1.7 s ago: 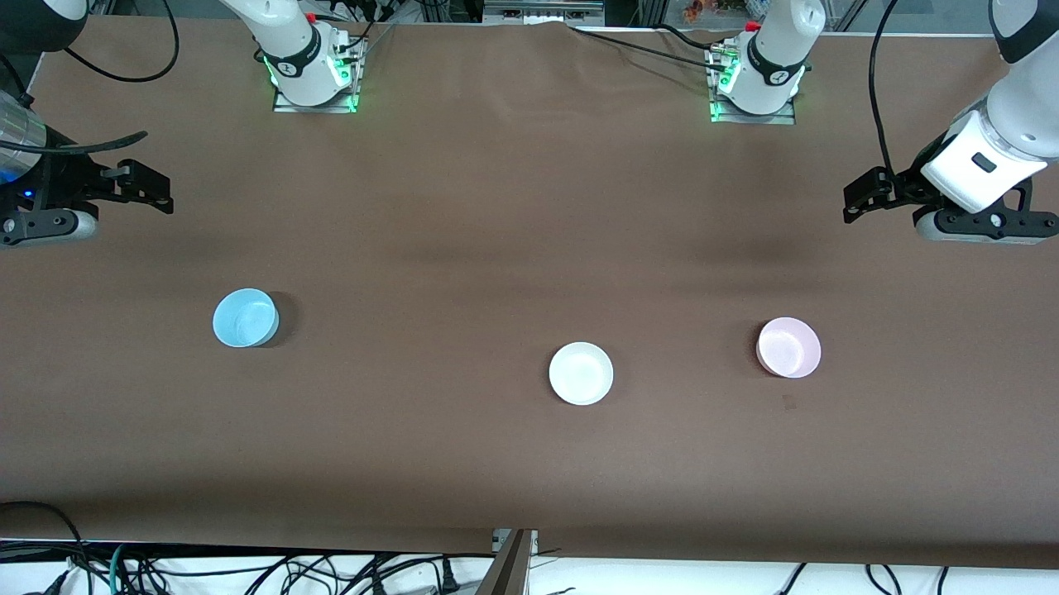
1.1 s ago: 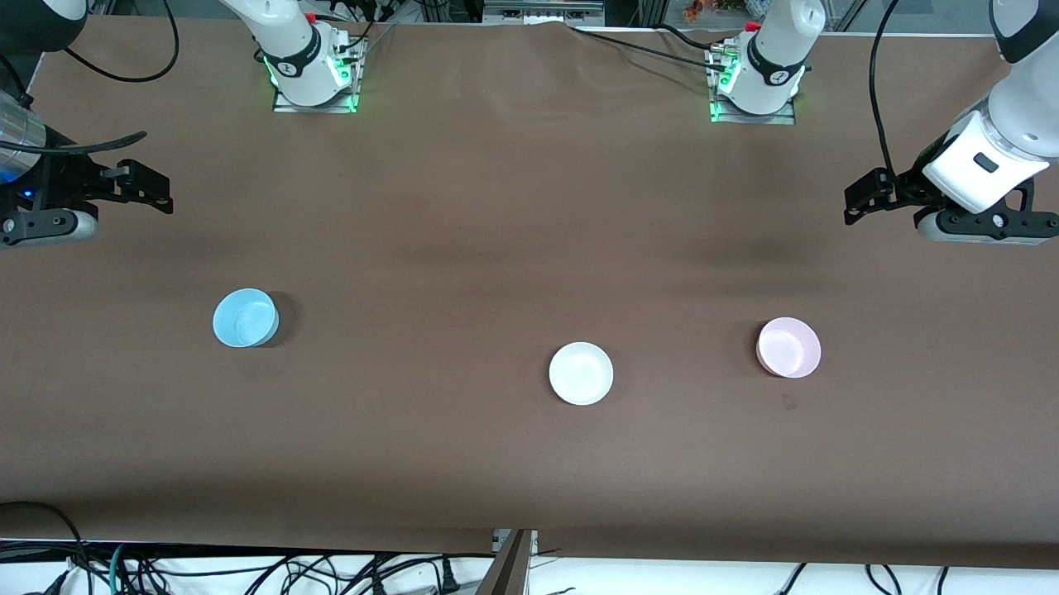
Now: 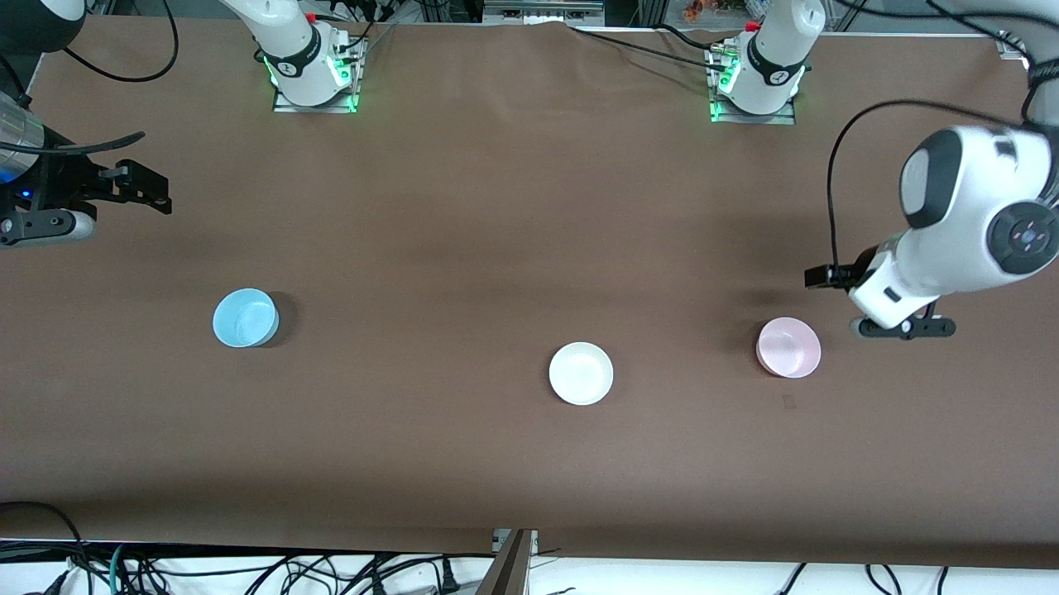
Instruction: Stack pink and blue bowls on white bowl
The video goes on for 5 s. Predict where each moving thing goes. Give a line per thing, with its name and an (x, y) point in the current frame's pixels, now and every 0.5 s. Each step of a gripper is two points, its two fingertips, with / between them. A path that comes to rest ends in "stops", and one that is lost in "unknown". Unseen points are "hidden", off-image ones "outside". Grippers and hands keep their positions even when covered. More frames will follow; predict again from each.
robot's left gripper: (812, 281)/(866, 280) (807, 326)/(854, 325) (798, 340)/(842, 341) (798, 338)/(836, 340) (803, 340)/(833, 341) (802, 342)/(827, 341) (802, 343)/(824, 342) (800, 344)/(818, 342) (802, 342)/(815, 341) stops
robot's right gripper: (96, 215)/(165, 208) (94, 217)/(165, 210) (96, 223)/(166, 216) (102, 241)/(169, 235) (103, 281)/(167, 278) (156, 339)/(209, 336) (181, 345)/(228, 344) (184, 342)/(229, 338) (189, 336)/(230, 332) (196, 329)/(236, 326) (202, 321)/(238, 319)

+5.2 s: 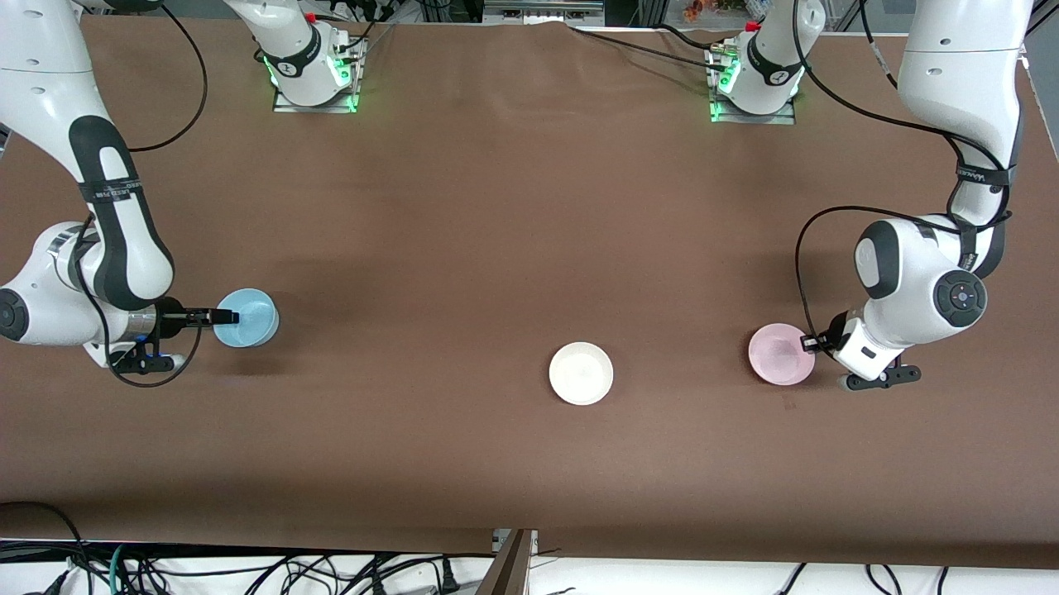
pink bowl: (781, 354) (737, 361) (693, 368) (644, 364) (602, 368) (589, 371) stops
blue bowl: (247, 317) (247, 317) (247, 317) (250, 315) (255, 314) (270, 314) (304, 316) (353, 324) (402, 333) (473, 345) (534, 359)
robot's left gripper: (809, 348)/(810, 348) (766, 353)/(767, 353) (717, 354)/(718, 353) (660, 345)/(661, 344) (622, 351)/(623, 350) (609, 349)/(611, 348) (606, 354)/(607, 354) (602, 359)/(611, 350) (614, 373)/(626, 361) (719, 364)/(733, 351) (818, 309)/(839, 297)
robot's right gripper: (203, 319)/(234, 318) (212, 318)/(230, 317) (220, 317)/(225, 317) (228, 315)/(229, 315) (228, 318)/(228, 318) (245, 319)/(245, 319) (279, 319)/(280, 318) (325, 315)/(326, 315) (369, 323)/(370, 324) (449, 333)/(449, 333) (516, 347)/(516, 347)

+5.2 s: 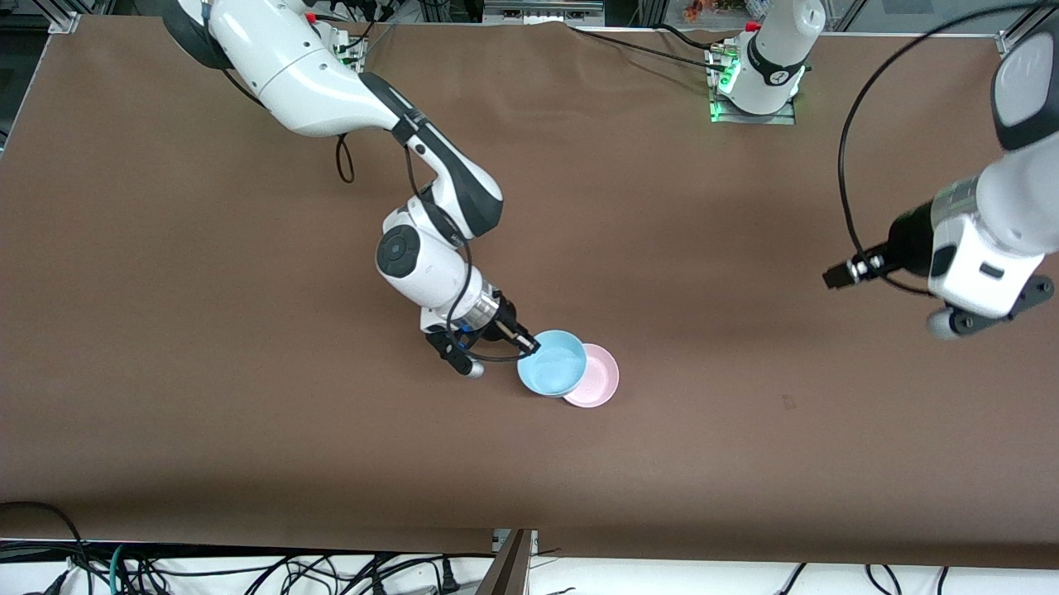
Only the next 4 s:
blue bowl: (553, 364) (577, 360) (584, 367) (584, 373) stops
robot's left gripper: (827, 279)/(852, 268) (833, 219)/(862, 214) (864, 204)/(899, 201) (862, 202)/(926, 197) (854, 193)/(920, 190) (840, 190)/(905, 194) (838, 195)/(903, 199) stops
robot's right gripper: (534, 348)/(535, 349) (559, 346)/(560, 347) (567, 353)/(567, 353) (566, 352)/(568, 353) (562, 342)/(578, 354) (533, 340)/(566, 363) (411, 346)/(458, 351) (266, 331)/(321, 321) (141, 238)/(209, 234)

